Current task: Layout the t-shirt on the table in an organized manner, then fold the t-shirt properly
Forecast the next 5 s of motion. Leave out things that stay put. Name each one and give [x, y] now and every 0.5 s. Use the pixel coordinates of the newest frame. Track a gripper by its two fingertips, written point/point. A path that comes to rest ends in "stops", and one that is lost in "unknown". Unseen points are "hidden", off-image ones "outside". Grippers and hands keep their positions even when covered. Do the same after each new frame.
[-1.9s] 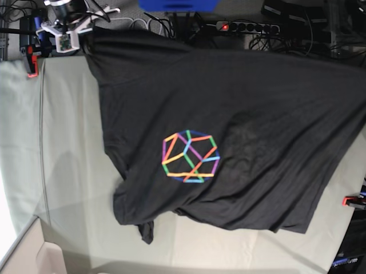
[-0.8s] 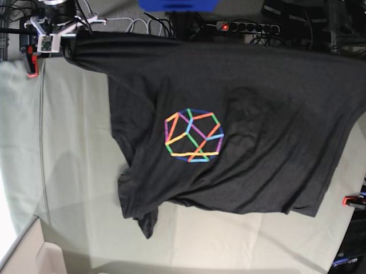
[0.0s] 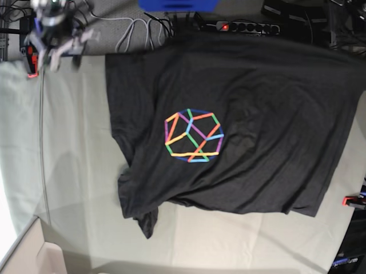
black t-shirt: [226, 123] [224, 121] [224, 121] [221, 121] [220, 121] [220, 121] [220, 121] [220, 121] [220, 124] [221, 128] [216, 167]
robot's right gripper: [77, 67]/[60, 67] [107, 124]/[90, 126] [120, 128]/[103, 130] [89, 110]/[87, 110] [94, 104]/[80, 104] [93, 89]/[70, 88] [120, 66]/[97, 67] [135, 56]/[113, 58] [121, 43]/[119, 44] [89, 105]/[87, 105] [55, 157]/[53, 157]

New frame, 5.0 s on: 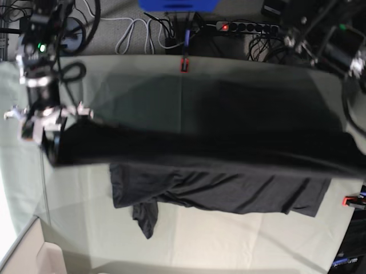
black t-shirt: [216, 167] [194, 223] [200, 239] [205, 238] [210, 209] [206, 194] [198, 192] [194, 193] stops
robot's left gripper: outside outside outside outside outside [326, 270]/[326, 270] [308, 265]/[308, 265] [323, 270]/outside [318, 201]/[303, 205] [325, 148]/[312, 153] [308, 157]/[296, 163]
robot's right gripper: [55, 157]/[53, 157] [31, 255]/[29, 255] outside outside outside outside outside outside [81, 228]/[64, 226] [73, 165]/[56, 162] [66, 131]/[49, 129]

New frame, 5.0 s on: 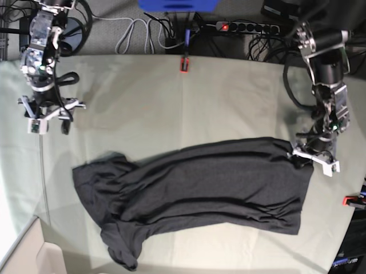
black t-shirt: [193, 193] [194, 192] [196, 186] [198, 179] [199, 171] [200, 154] [201, 142] [197, 154] [194, 161] [194, 160] [186, 154]
robot's left gripper: [308, 157]/[296, 163] [306, 154]/[305, 154] [335, 145]/[334, 146] [334, 143]/[333, 144] [347, 141]/[346, 142] [359, 119]/[357, 119] [358, 108]/[357, 108] [333, 144]/[331, 144] [337, 158]/[325, 163] [352, 135]/[341, 142] [364, 124]/[354, 132]
robot's right gripper: [66, 131]/[49, 129] [61, 163]/[45, 158] [86, 173]/[71, 170] [107, 166]/[98, 165] [62, 146]/[60, 146] [52, 97]/[51, 97] [57, 87]/[56, 87] [65, 153]/[64, 153] [52, 152]/[35, 153] [71, 122]/[54, 122] [60, 97]/[59, 97]

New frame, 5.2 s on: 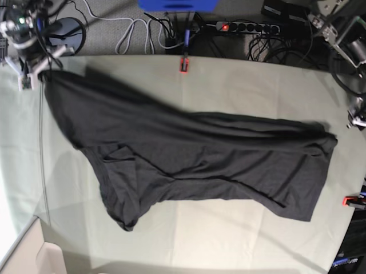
black t-shirt: [182, 151] [182, 139] [186, 138] [186, 138] [187, 137] [195, 126] [197, 121] [197, 121] [197, 121] [197, 123] [195, 129]
robot's left gripper: [362, 114]/[352, 122] [354, 94]/[342, 103] [331, 131]/[316, 139] [314, 133]/[300, 139] [309, 134]/[308, 134] [342, 109]/[341, 110] [343, 85]/[332, 88] [343, 127]/[333, 132] [342, 138]/[332, 143] [323, 150]/[322, 150] [330, 194]/[330, 195]
robot's right gripper: [48, 80]/[47, 80] [30, 49]/[29, 49] [33, 55]/[32, 55] [32, 54]/[31, 54] [32, 55]/[30, 55] [32, 62]/[31, 62] [38, 62]/[37, 62] stops

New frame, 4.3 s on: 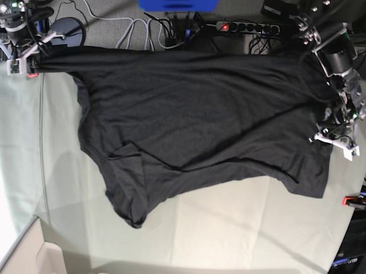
black t-shirt: [197, 121] [195, 127] [193, 132] [192, 138] [192, 139] [193, 139] [193, 139] [193, 139] [194, 138] [198, 134] [201, 128]
robot's left gripper: [326, 139]/[320, 142] [329, 178]/[328, 179] [325, 211]/[324, 212] [322, 228]/[317, 231] [326, 189]/[315, 193] [333, 116]/[323, 121] [334, 104]/[315, 114] [334, 105]/[314, 117] [325, 107]/[324, 108] [334, 98]/[334, 98] [351, 87]/[350, 87]
robot's right gripper: [38, 63]/[37, 63] [38, 63]/[37, 63] [38, 63]/[37, 63] [38, 65]/[37, 65] [38, 66]/[37, 66] [46, 70]/[45, 70] [49, 72]/[48, 72] [48, 72]/[47, 72] [47, 71]/[46, 72] [48, 60]/[47, 60] [49, 49]/[48, 49]

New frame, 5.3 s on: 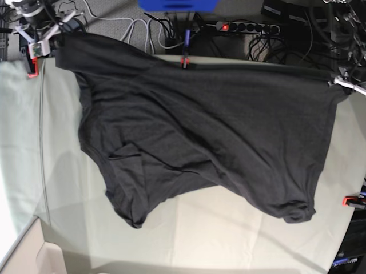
black t-shirt: [201, 126] [203, 128] [205, 129] [205, 129] [205, 129] [204, 129] [202, 130] [200, 131] [189, 137] stops
robot's left gripper: [347, 90]/[346, 91] [353, 82]/[339, 87] outside/[355, 124] [356, 101]/[342, 109] [350, 96]/[337, 103] [350, 96]/[337, 103] [349, 97]/[336, 104] [349, 96]/[336, 103] [337, 88]/[325, 95] stops
robot's right gripper: [61, 43]/[60, 43] [69, 36]/[51, 39] [45, 85]/[28, 83] [76, 171]/[60, 172] [109, 196]/[95, 196] [117, 182]/[102, 182] [116, 182]/[110, 182] [93, 202]/[91, 202] [54, 193]/[53, 192] [65, 197]/[47, 189] [94, 189]/[74, 185]

